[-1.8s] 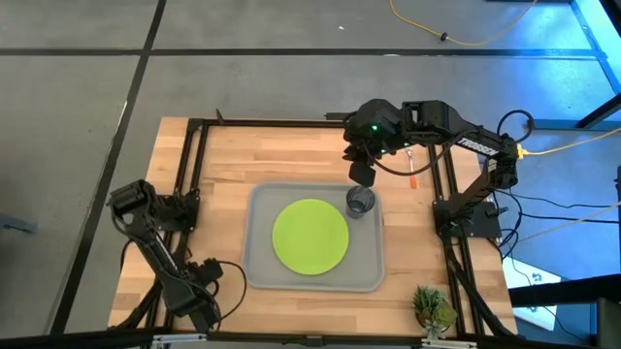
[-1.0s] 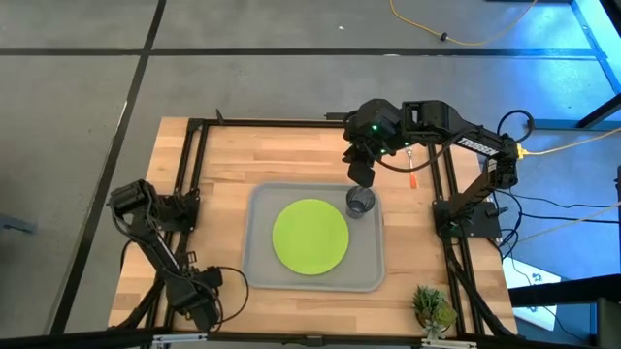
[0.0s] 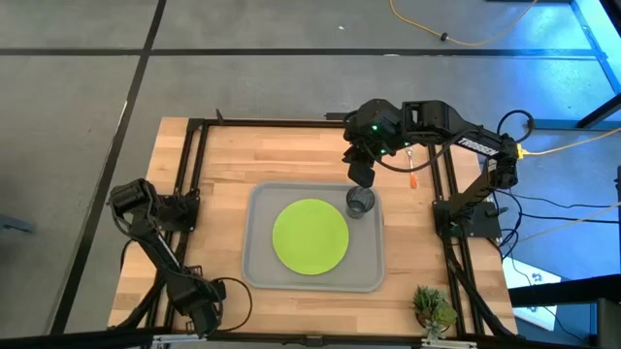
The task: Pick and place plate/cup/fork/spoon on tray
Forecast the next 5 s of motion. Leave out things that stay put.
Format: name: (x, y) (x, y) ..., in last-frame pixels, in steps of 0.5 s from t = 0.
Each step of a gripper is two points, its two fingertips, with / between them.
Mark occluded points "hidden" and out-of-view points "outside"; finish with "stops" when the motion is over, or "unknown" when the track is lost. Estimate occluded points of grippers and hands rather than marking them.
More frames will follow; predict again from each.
robot's left gripper: (197, 300)/(197, 303) (204, 292)/(204, 295) (212, 287)/(212, 290) (208, 272)/(209, 275) (205, 244)/(206, 247) (212, 255)/(212, 257) (213, 252)/(214, 253) (208, 256)/(209, 258) (211, 258)/(212, 259) (210, 256)/(212, 258) (216, 254)/(217, 256)

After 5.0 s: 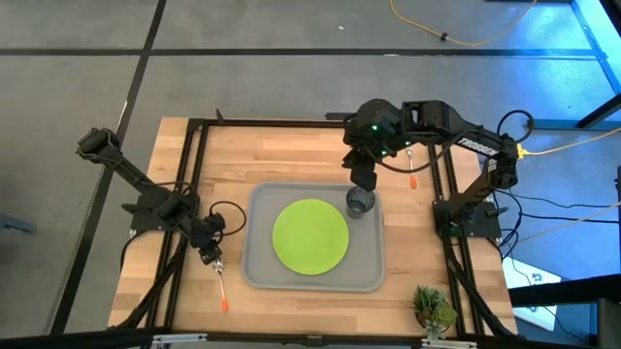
orange-handled spoon: (221, 284) (221, 284) (222, 286) (223, 288) (226, 286) (241, 265) (253, 248) (253, 245) (253, 244) stops
robot's left gripper: (216, 254)/(217, 256) (215, 258)/(216, 260) (215, 260)/(215, 262) (219, 265)/(219, 265) (219, 259)/(219, 259) (241, 235)/(241, 235) (255, 221)/(255, 221) (258, 218)/(258, 218) stops

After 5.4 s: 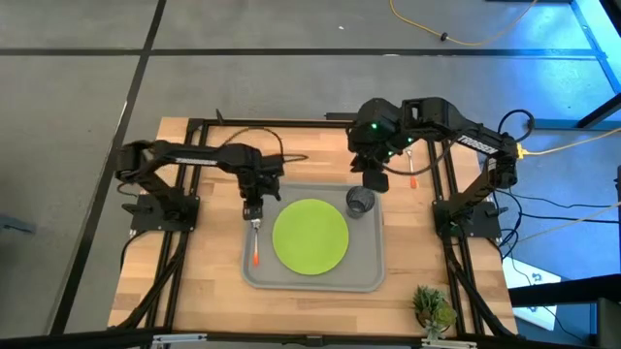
robot's left gripper: (258, 209)/(258, 211) (264, 183)/(265, 185) (259, 167)/(260, 170) (262, 150)/(263, 153) (264, 141)/(265, 144) stops
robot's right gripper: (351, 171)/(351, 166) (371, 147)/(373, 143) (393, 142)/(398, 142) (399, 154)/(403, 154) (403, 154)/(407, 154) (393, 126)/(398, 126) (394, 113)/(399, 113) (393, 114)/(396, 112) (413, 141)/(418, 141) (402, 165)/(407, 166) (410, 163)/(414, 163)

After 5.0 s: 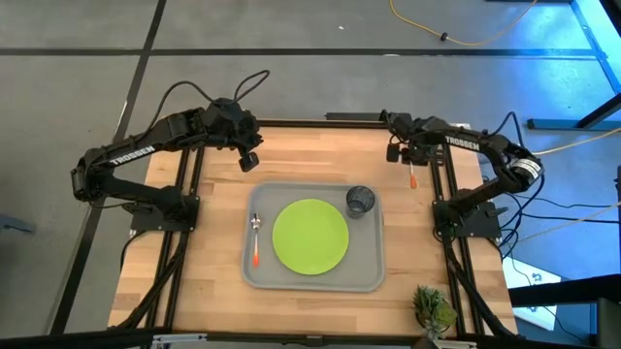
robot's right gripper: (410, 163)/(414, 164) (409, 166)/(413, 166) (412, 176)/(417, 177) (402, 163)/(406, 164) (403, 158)/(407, 159) (403, 161)/(407, 162) (403, 162)/(403, 162) (404, 164)/(404, 164) (401, 160)/(403, 160) stops

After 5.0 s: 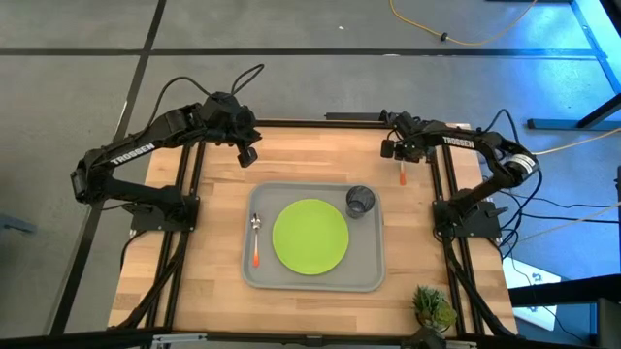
orange-handled fork: (402, 160) (402, 160) (401, 160) (399, 164) (396, 167) (396, 150) (381, 146) (358, 149) (332, 157) (313, 170) (294, 183)
robot's left gripper: (261, 135)/(262, 137) (261, 135)/(262, 137) (261, 135)/(262, 137) (261, 135)/(262, 137) (261, 135)/(262, 137) (261, 135)/(262, 137) (261, 135)/(262, 137) (261, 135)/(262, 138) (259, 136)/(260, 138) (253, 142)/(254, 144) (249, 146)/(249, 149)
robot's right gripper: (399, 158)/(404, 159) (399, 161)/(404, 162) (400, 161)/(400, 161) (399, 162)/(399, 162) (395, 166)/(395, 166) (394, 148)/(394, 148) (381, 142)/(381, 142) (357, 142)/(357, 142) (321, 151)/(321, 151) (307, 167)/(307, 167) (292, 184)/(292, 184)

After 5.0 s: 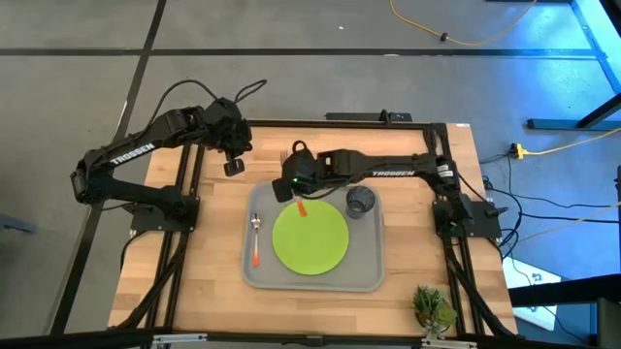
orange-handled fork: (294, 183) (276, 195) (267, 204) (266, 209) (264, 218) (265, 229) (267, 232) stops
robot's right gripper: (292, 184)/(292, 184) (274, 195)/(274, 195) (265, 204)/(265, 204) (265, 208)/(265, 208) (261, 217)/(261, 217) (263, 227)/(263, 227) (265, 231)/(265, 231) (267, 232)/(267, 232) stops

